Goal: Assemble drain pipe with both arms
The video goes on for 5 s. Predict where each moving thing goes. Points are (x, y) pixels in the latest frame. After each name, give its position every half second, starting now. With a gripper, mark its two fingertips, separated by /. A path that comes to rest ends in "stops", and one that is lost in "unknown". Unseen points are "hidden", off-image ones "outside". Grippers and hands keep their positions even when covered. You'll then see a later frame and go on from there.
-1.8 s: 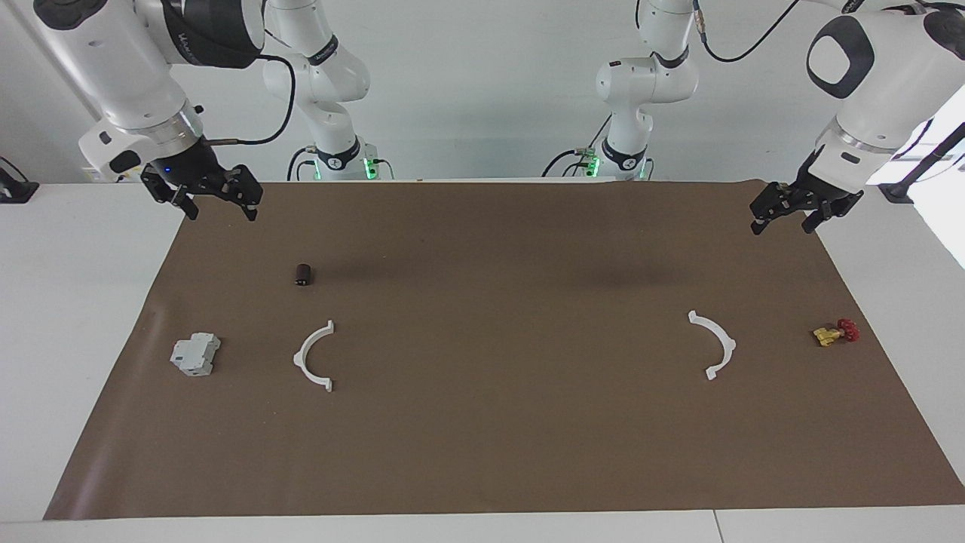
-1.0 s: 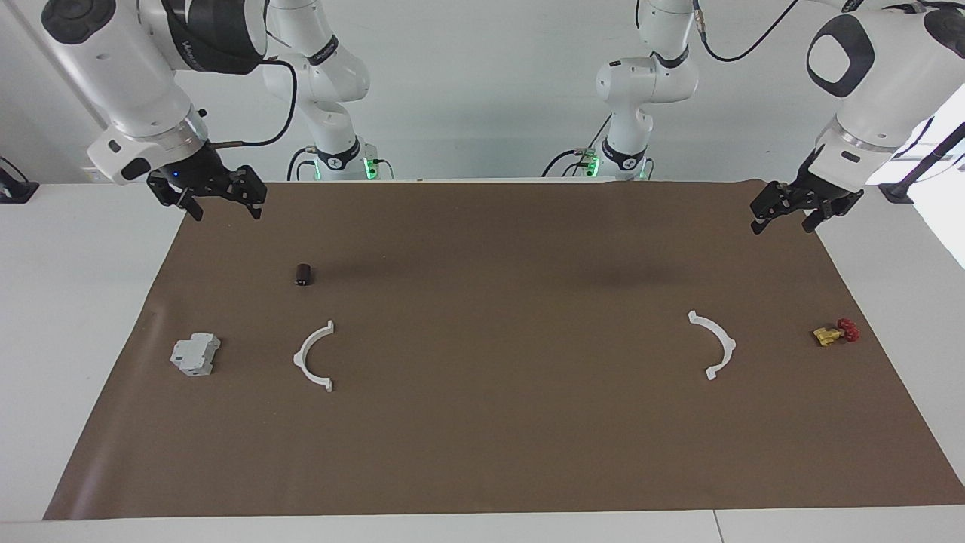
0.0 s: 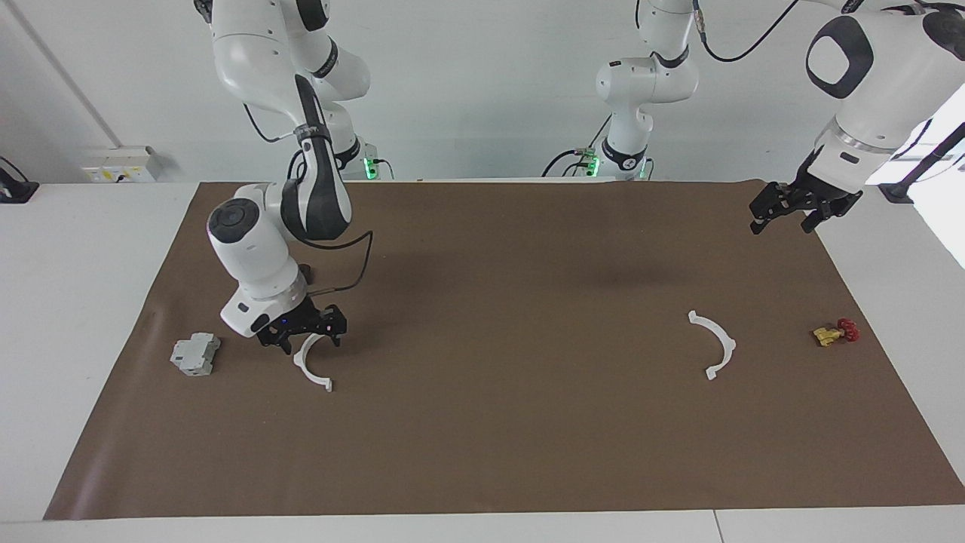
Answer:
white half-ring pipe clamp: (312, 356) (312, 356) (312, 356) (313, 356) (354, 353) (477, 324) (463, 338) stops
white half-ring pipe clamp: (715, 344) (715, 344) (715, 344) (715, 344) (715, 344) (715, 344) (715, 344) (715, 344) (711, 347) (684, 343) (657, 340)
robot's left gripper: (758, 230)/(806, 228) (758, 229)/(806, 228) (758, 229)/(806, 228) (758, 229)/(806, 228) (759, 232)/(807, 230) (747, 271)/(793, 269) (727, 329)/(769, 326) (711, 344)/(750, 341) (727, 352)/(738, 351) (723, 348)/(732, 347) (680, 342)/(690, 342)
robot's right gripper: (290, 350)/(335, 343) (297, 363)/(340, 356) (281, 365)/(323, 358) (289, 368)/(310, 364) (332, 362)/(342, 360) (456, 332)/(465, 331) (443, 347)/(452, 345) (445, 345)/(454, 343) (437, 347)/(463, 340) (340, 301)/(392, 298) (241, 211)/(298, 211)

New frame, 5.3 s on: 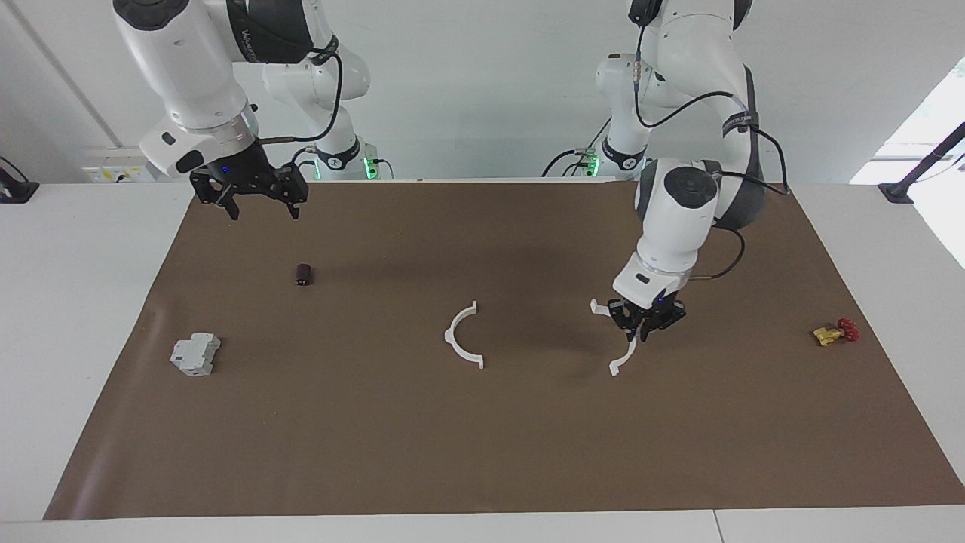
white half-ring pipe clamp: (617, 336) (555, 342) (530, 344) (518, 339) (509, 336) (505, 335) (502, 335) stops
robot's left gripper: (632, 339)/(642, 339) (565, 345)/(575, 345) (541, 348)/(550, 349) (529, 346)/(538, 347) (520, 341)/(529, 342) (517, 340)/(526, 341) (512, 338)/(521, 339) (508, 337)/(517, 337) stops
robot's right gripper: (237, 215)/(293, 215) (235, 218)/(291, 218) (224, 221)/(279, 222) (219, 221)/(275, 222) (212, 221)/(268, 222) (206, 221)/(261, 223) (195, 220)/(250, 223) stops

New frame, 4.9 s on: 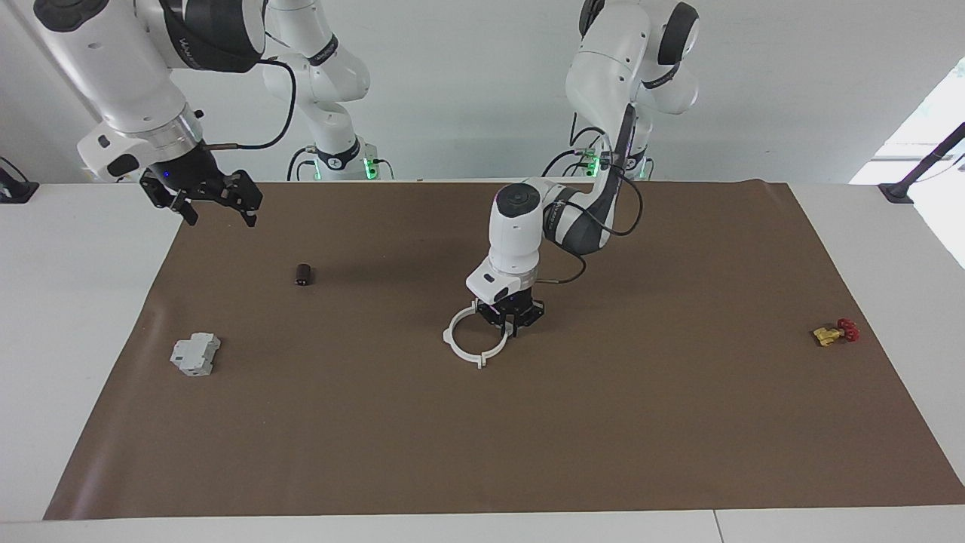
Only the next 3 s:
robot's left gripper: (504, 335)/(513, 335) (503, 336)/(512, 336) (492, 333)/(523, 335) (513, 326)/(556, 326) (641, 311)/(684, 303) (719, 263)/(765, 258) (747, 225)/(797, 221)
robot's right gripper: (195, 220)/(250, 222) (195, 221)/(250, 222) (195, 221)/(250, 222) (195, 221)/(250, 222) (201, 220)/(257, 221) (218, 215)/(274, 214) (222, 215)/(279, 213)

